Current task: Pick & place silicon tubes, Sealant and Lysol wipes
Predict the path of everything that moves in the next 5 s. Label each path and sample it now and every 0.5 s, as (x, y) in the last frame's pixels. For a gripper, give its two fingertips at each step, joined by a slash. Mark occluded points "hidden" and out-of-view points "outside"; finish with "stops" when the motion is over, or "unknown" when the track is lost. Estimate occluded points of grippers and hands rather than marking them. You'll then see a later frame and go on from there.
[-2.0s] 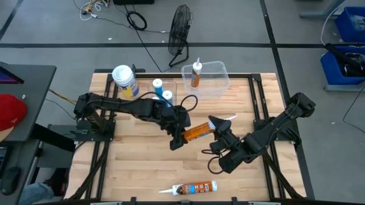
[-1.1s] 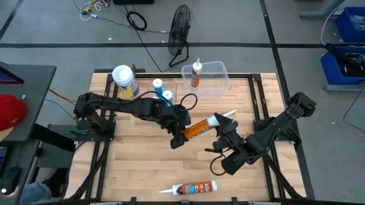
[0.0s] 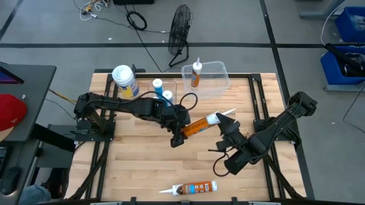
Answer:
orange and white sealant tube: (201, 125) (200, 127) (199, 126) (199, 121) (205, 116) (207, 116) (210, 117) (206, 118) (205, 116) (205, 111) (205, 110)
robot's left gripper: (186, 129)/(187, 138) (182, 131)/(183, 140) (182, 130)/(184, 139) (183, 123)/(185, 132) (189, 118)/(191, 127) (198, 116)/(200, 126) (197, 116)/(199, 126) (191, 119)/(192, 130) (191, 116)/(192, 128) (192, 113)/(193, 124) (193, 113)/(195, 124)
robot's right gripper: (215, 118)/(217, 113) (222, 112)/(224, 106) (225, 107)/(233, 95) (231, 108)/(243, 99) (227, 119)/(236, 111) (232, 126)/(238, 116) (227, 157)/(227, 138) (219, 135)/(220, 117) (213, 128)/(210, 107) (212, 119)/(209, 99) (208, 115)/(206, 103)

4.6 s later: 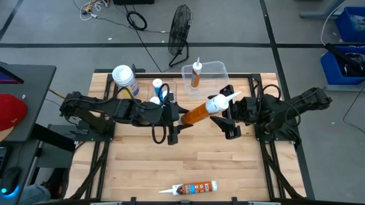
orange and white sealant tube: (205, 110) (205, 110) (205, 110) (209, 98) (216, 74) (215, 65) (213, 66) (212, 70) (211, 74) stops
robot's left gripper: (192, 112)/(193, 124) (193, 113)/(195, 124) (193, 109)/(195, 123) (185, 103)/(189, 117) (168, 96)/(175, 108) (162, 95)/(168, 107) (158, 93)/(164, 104) stops
robot's right gripper: (211, 118)/(209, 98) (208, 115)/(206, 103) (205, 113)/(205, 101) (206, 99)/(209, 89) (209, 62)/(216, 56) (207, 53)/(213, 48) (208, 55)/(214, 52) (205, 60)/(211, 57) (204, 62)/(210, 59) (207, 64)/(212, 62) (204, 67)/(210, 63)

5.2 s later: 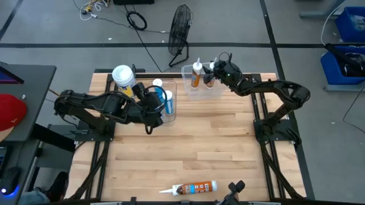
orange and white sealant tube: (193, 188) (193, 188) (193, 188) (193, 188) (193, 188) (193, 188) (193, 188) (193, 188) (193, 188) (194, 186) (195, 181)
robot's left gripper: (158, 93)/(164, 104) (158, 93)/(164, 104) (158, 93)/(164, 104) (159, 96)/(165, 108) (160, 110)/(165, 123) (161, 133)/(165, 145) (159, 140)/(163, 151) stops
robot's right gripper: (203, 67)/(211, 62) (204, 65)/(213, 59) (204, 57)/(213, 50) (204, 66)/(211, 55) (207, 110)/(207, 109) (202, 151)/(201, 146) (196, 172)/(194, 161) (202, 181)/(199, 170) (203, 190)/(200, 178) (203, 192)/(201, 181) (205, 186)/(203, 177)

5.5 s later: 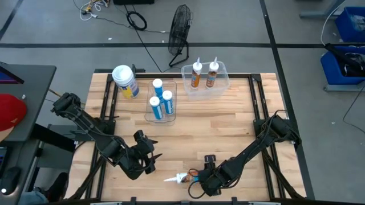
orange and white sealant tube: (196, 177) (199, 165) (201, 154) (201, 142) (199, 135) (193, 135) (188, 134) (186, 134) (185, 134) (184, 137) (182, 140)
robot's left gripper: (158, 143)/(162, 154) (157, 143)/(162, 154) (157, 142)/(161, 154) (164, 139)/(169, 152) (178, 131)/(183, 149) (186, 122)/(191, 141) (191, 125)/(191, 145) (190, 127)/(191, 141) (190, 126)/(191, 139) (190, 130)/(191, 142) (191, 134)/(191, 145)
robot's right gripper: (206, 179)/(204, 171) (206, 171)/(207, 162) (207, 159)/(211, 151) (202, 148)/(208, 141) (201, 143)/(208, 136) (198, 141)/(206, 134) (190, 141)/(197, 133) (189, 141)/(195, 133) (186, 143)/(193, 134) (186, 151)/(191, 137) (189, 155)/(190, 140)

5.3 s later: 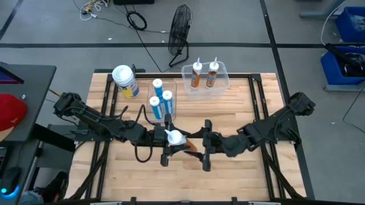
orange and white sealant tube: (181, 142) (182, 143) (181, 146) (181, 145) (181, 143) (187, 132) (197, 114) (208, 96) (208, 82) (204, 77) (202, 77)
robot's left gripper: (191, 135)/(190, 147) (191, 136)/(190, 147) (191, 136)/(190, 147) (191, 134)/(191, 145) (191, 134)/(191, 146) (186, 130)/(187, 147) (172, 128)/(177, 146) stops
robot's right gripper: (185, 151)/(186, 137) (181, 152)/(180, 138) (180, 153)/(178, 141) (178, 155)/(175, 142) (177, 152)/(175, 142) (177, 148)/(176, 138) (193, 123)/(196, 113) (206, 98)/(212, 92) (203, 81)/(209, 75) (199, 72)/(206, 67) (194, 74)/(201, 70)

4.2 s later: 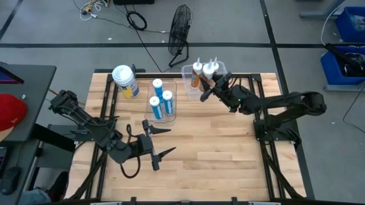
orange and white sealant tube: (206, 78) (202, 77) (203, 79) (205, 82) (205, 82) (205, 83) (204, 84) (204, 85) (203, 86) (201, 88) (200, 87)
robot's right gripper: (200, 77)/(206, 72) (197, 72)/(204, 68) (196, 75)/(202, 71) (201, 78)/(207, 74) (200, 80)/(206, 75) (200, 80)/(206, 76) (199, 82)/(205, 78) (198, 84)/(203, 79) (197, 85)/(202, 80) stops

